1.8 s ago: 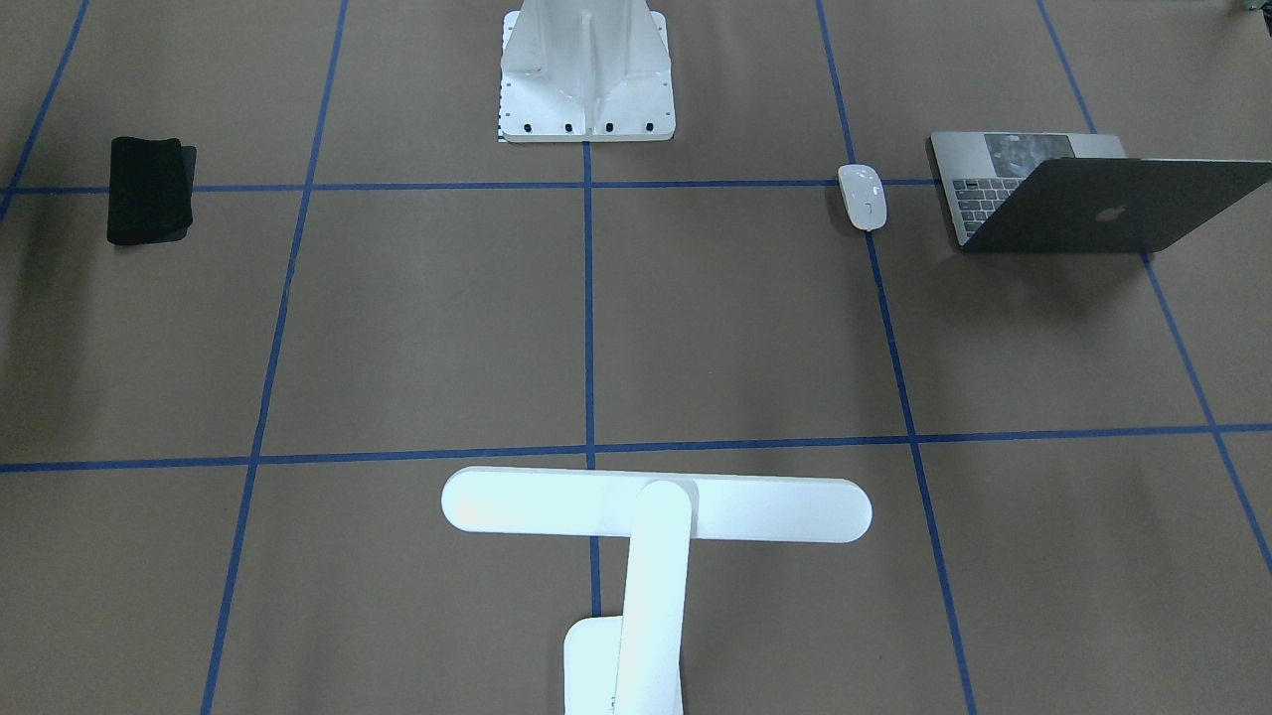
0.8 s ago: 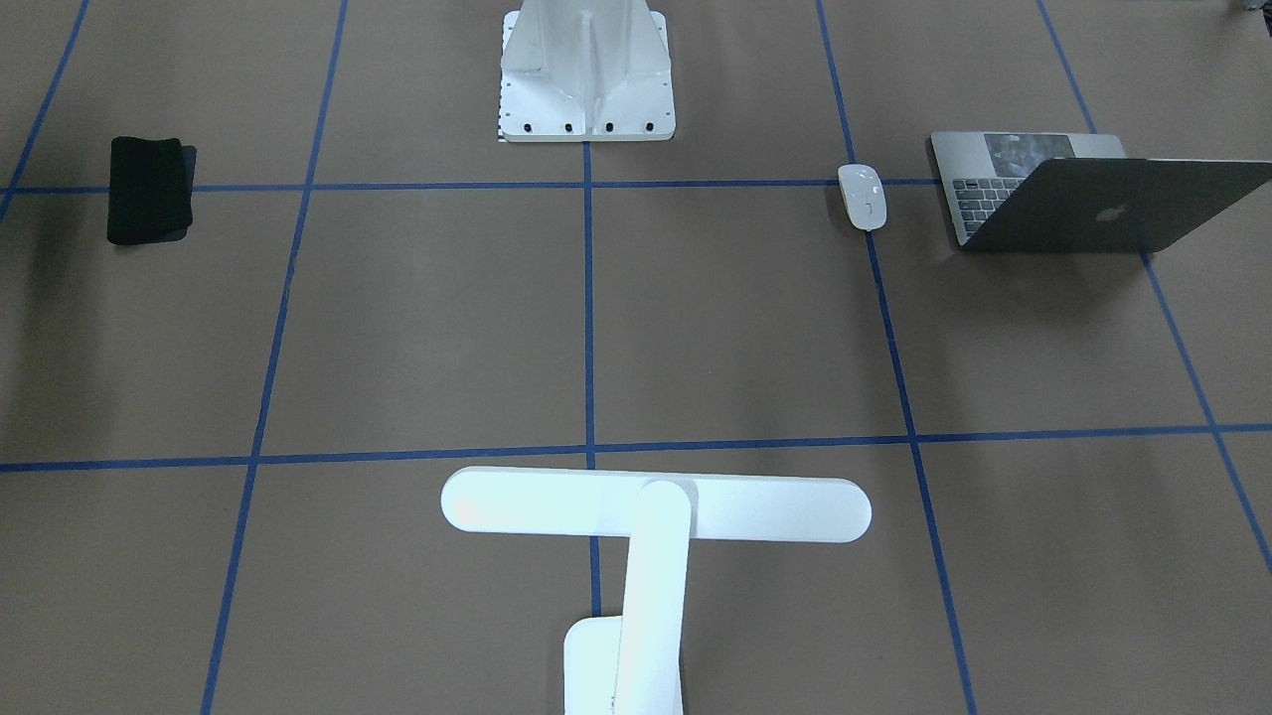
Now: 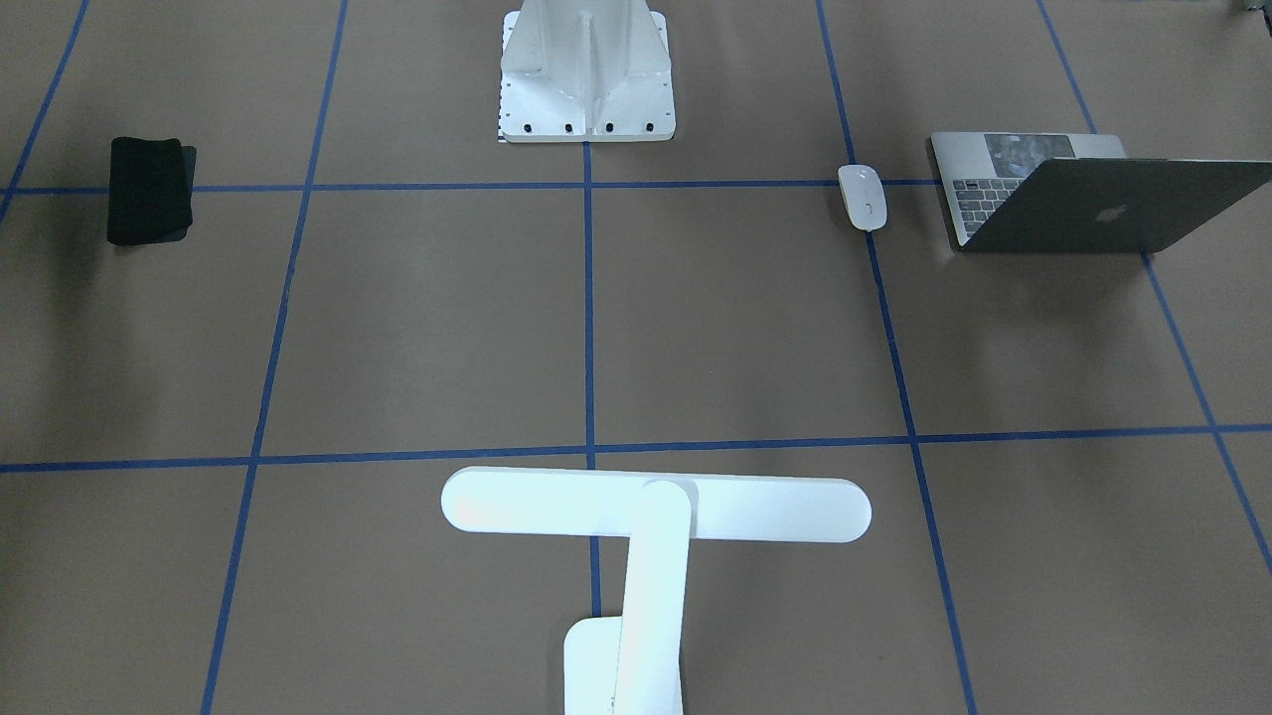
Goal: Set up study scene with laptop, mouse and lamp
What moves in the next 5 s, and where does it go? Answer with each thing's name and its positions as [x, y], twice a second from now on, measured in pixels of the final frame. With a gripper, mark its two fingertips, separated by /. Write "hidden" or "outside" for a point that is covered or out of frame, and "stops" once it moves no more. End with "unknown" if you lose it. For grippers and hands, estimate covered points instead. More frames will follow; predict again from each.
grey laptop: [1083, 195] [1083, 195] [1083, 195] [1083, 195] [1084, 194] [1089, 192] [1094, 190] [1095, 183] [1078, 171] [1043, 161] [998, 182]
robot's left gripper: outside outside outside [1235, 165]/[1238, 215] [1166, 170]/[1168, 220] [1136, 155]/[1137, 201] [1124, 169]/[1125, 180] [1099, 148]/[1099, 151] [1084, 119]/[1084, 122] [1058, 123]/[1057, 126] [1021, 136]/[1021, 139]

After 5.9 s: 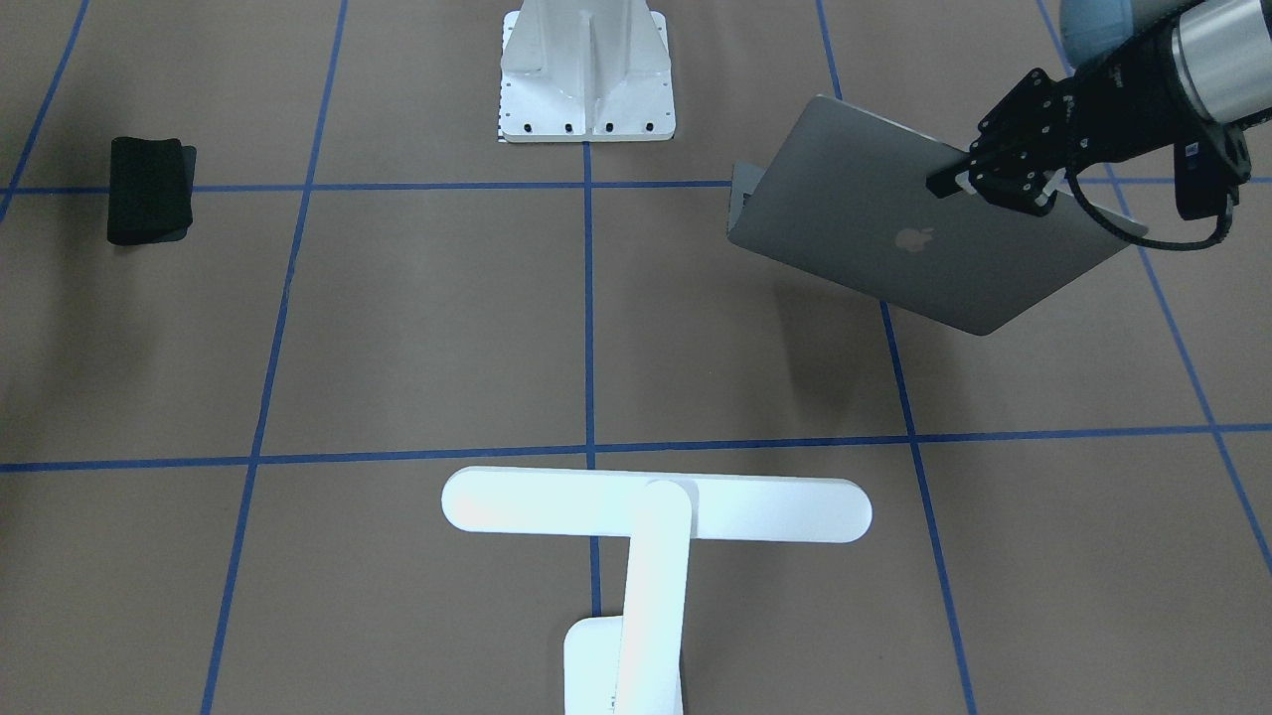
grey laptop: [922, 217] [873, 252] [824, 288] [772, 332] [720, 378] [671, 423] [640, 459] [627, 481] [619, 497] [614, 510] [614, 512]
robot's left gripper: [932, 183]/[931, 188] [899, 222]/[898, 228] [825, 262]/[824, 267] [728, 314]/[728, 319] [683, 378]/[683, 383] [654, 432]/[654, 437] [618, 465]/[618, 470] [599, 488]/[599, 492] [596, 507]/[595, 511] [593, 518]/[592, 523] [607, 483]/[602, 521]

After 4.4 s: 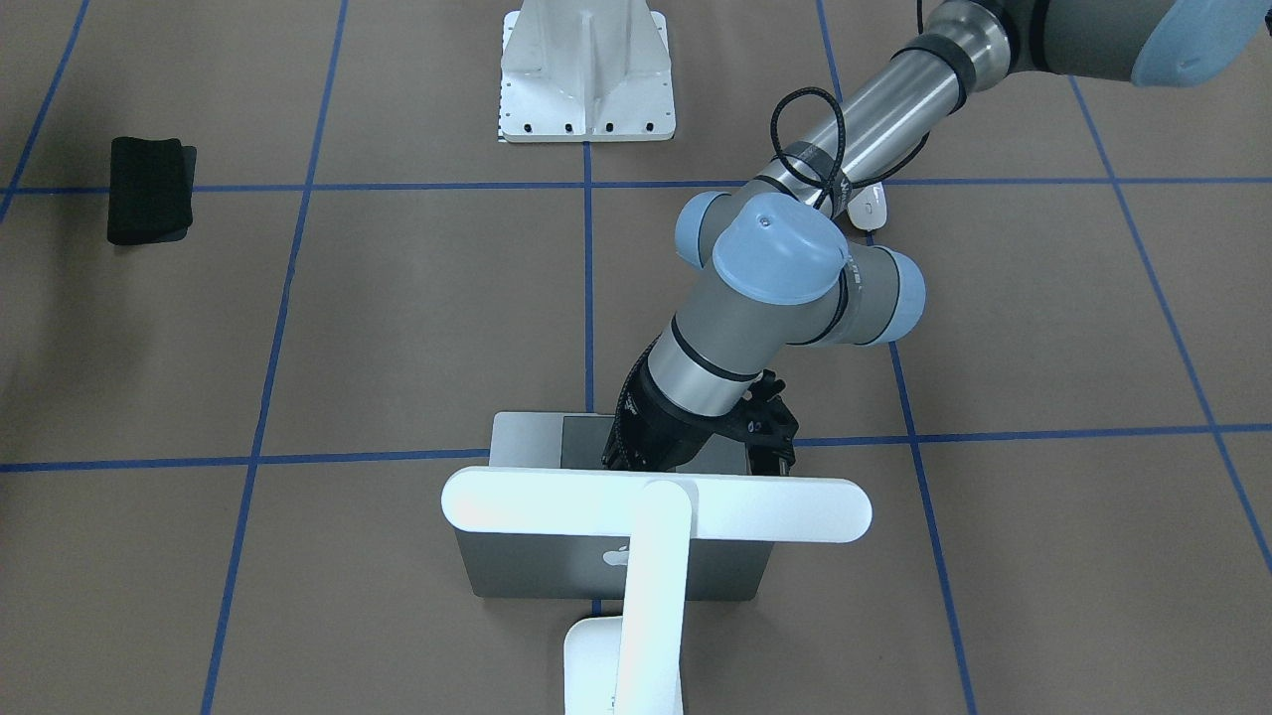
robot's left gripper: [594, 518]/[593, 522] [596, 505]/[593, 525] [644, 422]/[638, 480] [737, 341]/[731, 385] [854, 296]/[846, 334] [976, 287]/[959, 312] [1088, 272]/[1059, 286] [1190, 239]/[1149, 245] [1220, 220]/[1174, 221] [1229, 212]/[1184, 211] [1230, 208]/[1184, 206]
robot's right gripper: outside outside outside outside outside outside [17, 237]/outside [58, 228]/outside [138, 205]/[84, 219] [158, 194]/[104, 210] [160, 189]/[104, 204]

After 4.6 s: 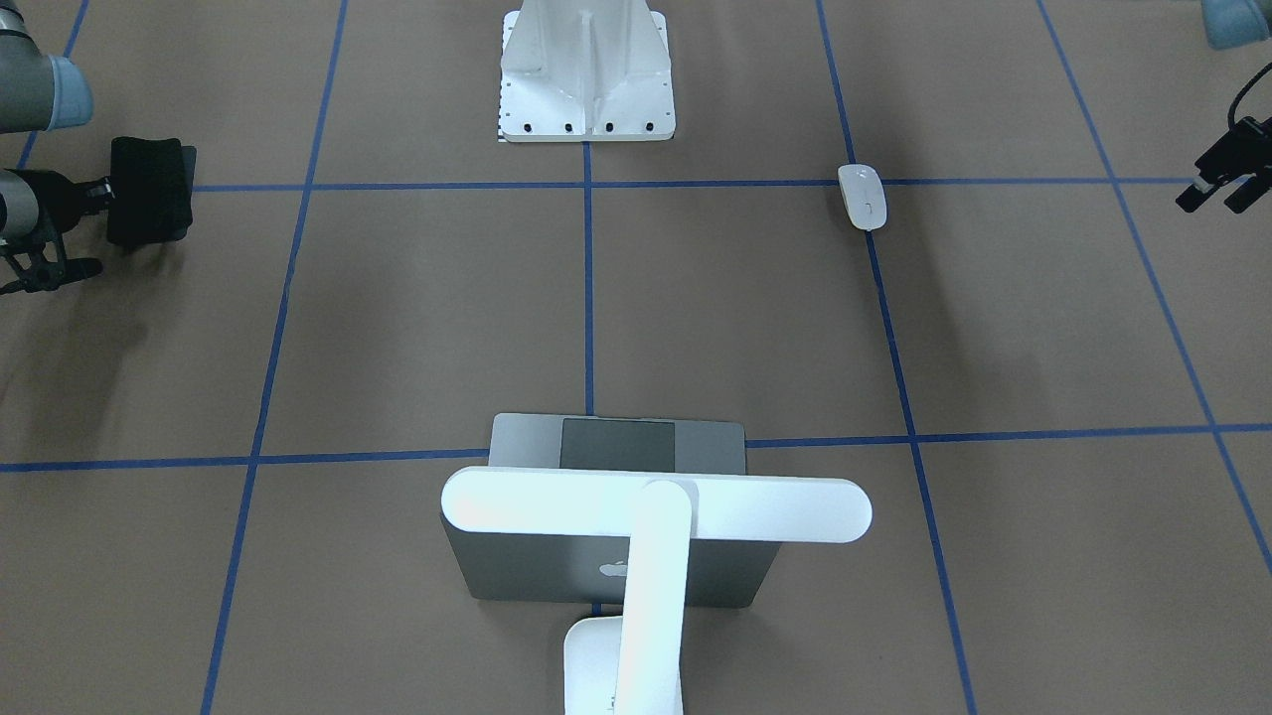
black mouse pad: [151, 191] [152, 191] [154, 191] [166, 190] [170, 194] [146, 223] [122, 253] [107, 280] [114, 309] [208, 358] [263, 388]
robot's right gripper: [157, 193]/[102, 208] [162, 189]/[107, 203] [161, 190]/[125, 198] [147, 195]/[145, 195] [153, 195]/[151, 195] [136, 199]/[135, 199] [109, 220]/[108, 220] [86, 252]/[84, 253] [92, 274]/[90, 275] [207, 332]/[205, 332] [266, 368]/[265, 368]

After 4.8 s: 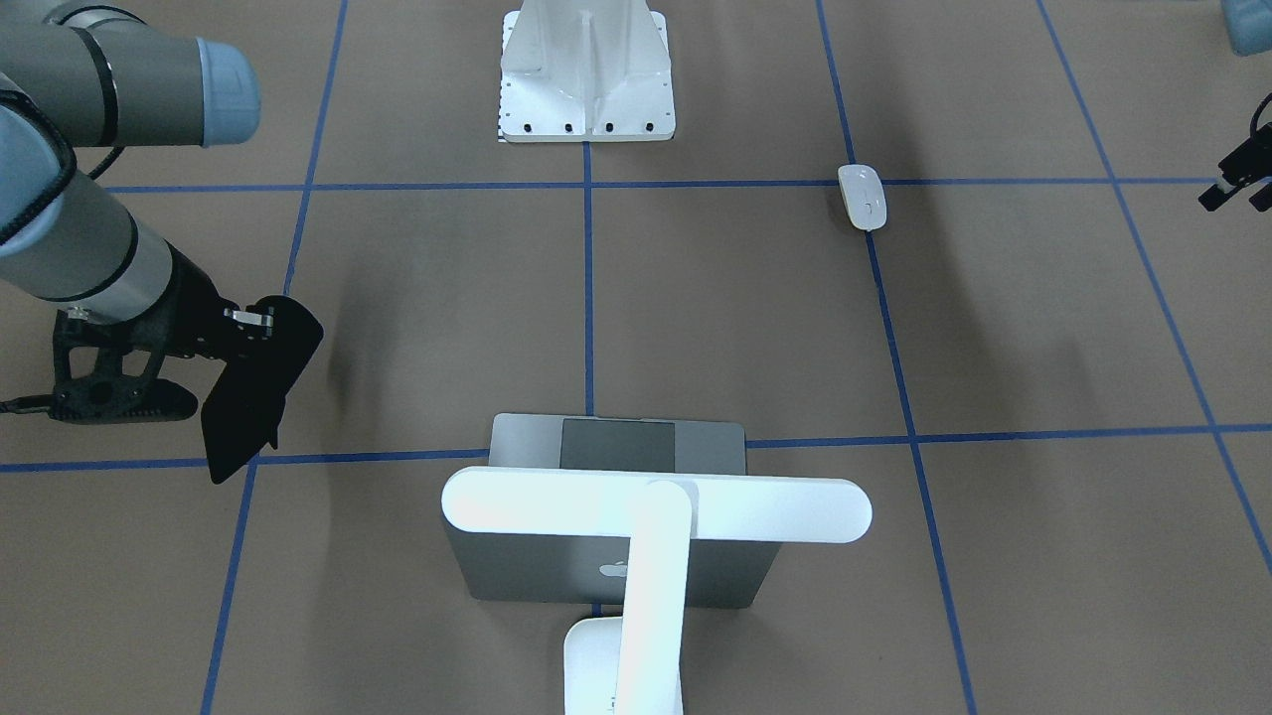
black mouse pad: [258, 383] [269, 394] [280, 405] [290, 415] [327, 439] [360, 461] stops
robot's left gripper: [1254, 207]/[1206, 206] [1254, 207]/[1207, 205] [1255, 207]/[1207, 205] [1255, 206]/[1207, 205] [1254, 206]/[1206, 204] [1253, 205]/[1205, 205] [1260, 217]/[1209, 223] [1204, 218]/[1150, 230] [1113, 229]/[1059, 244] [1035, 226]/[975, 242] [962, 220]/[901, 237]
robot's right gripper: [247, 359]/[245, 359] [274, 370]/[273, 370] [279, 377]/[278, 377] [279, 388]/[277, 388] [299, 391]/[257, 391] [313, 391]/[217, 389] [214, 378]/[119, 384] [106, 337]/[8, 348] [24, 304]/outside outside outside

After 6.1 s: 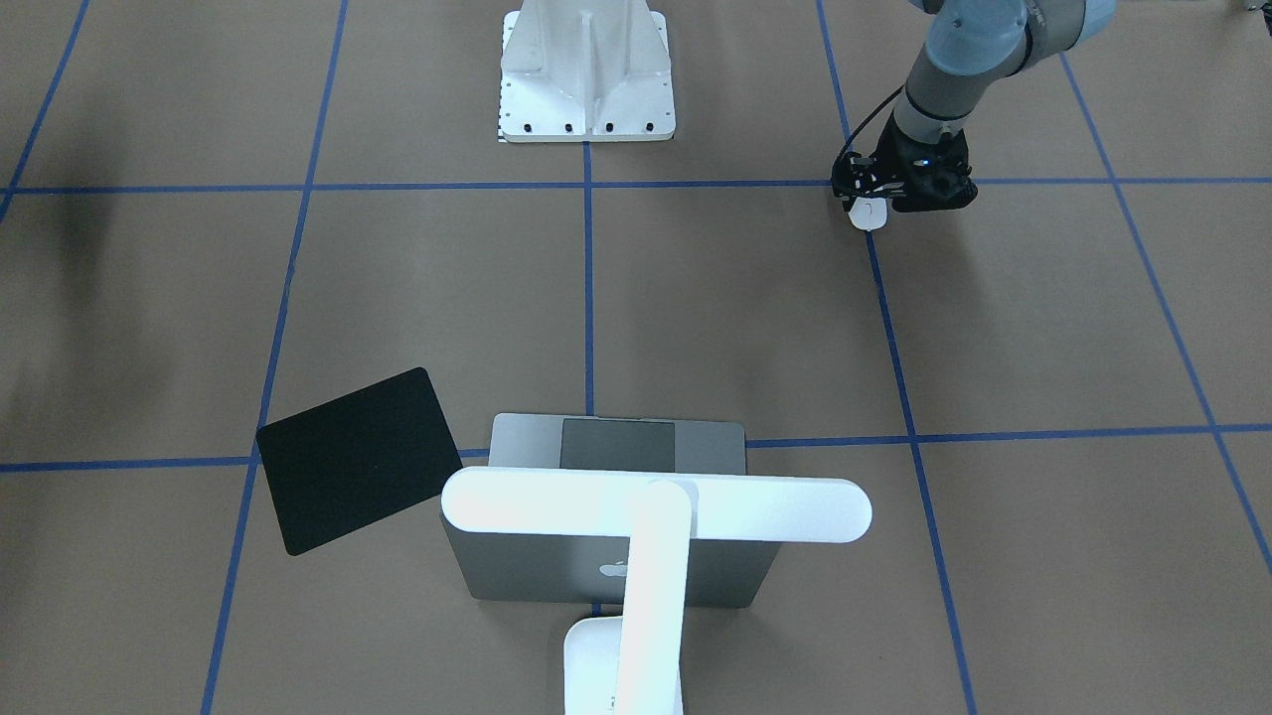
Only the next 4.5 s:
white computer mouse: [861, 197] [861, 197] [861, 197] [862, 197] [865, 197] [868, 196] [869, 195] [870, 195] [819, 197] [779, 199]
robot's left gripper: [912, 205]/[849, 208] [916, 217]/[856, 217] [907, 209]/[849, 211] [897, 198]/[840, 200] [898, 193]/[841, 195] [893, 195]/[846, 196] [889, 196]/[849, 197] [883, 193]/[845, 193] [839, 189]/[801, 186] [777, 200]/[736, 197]

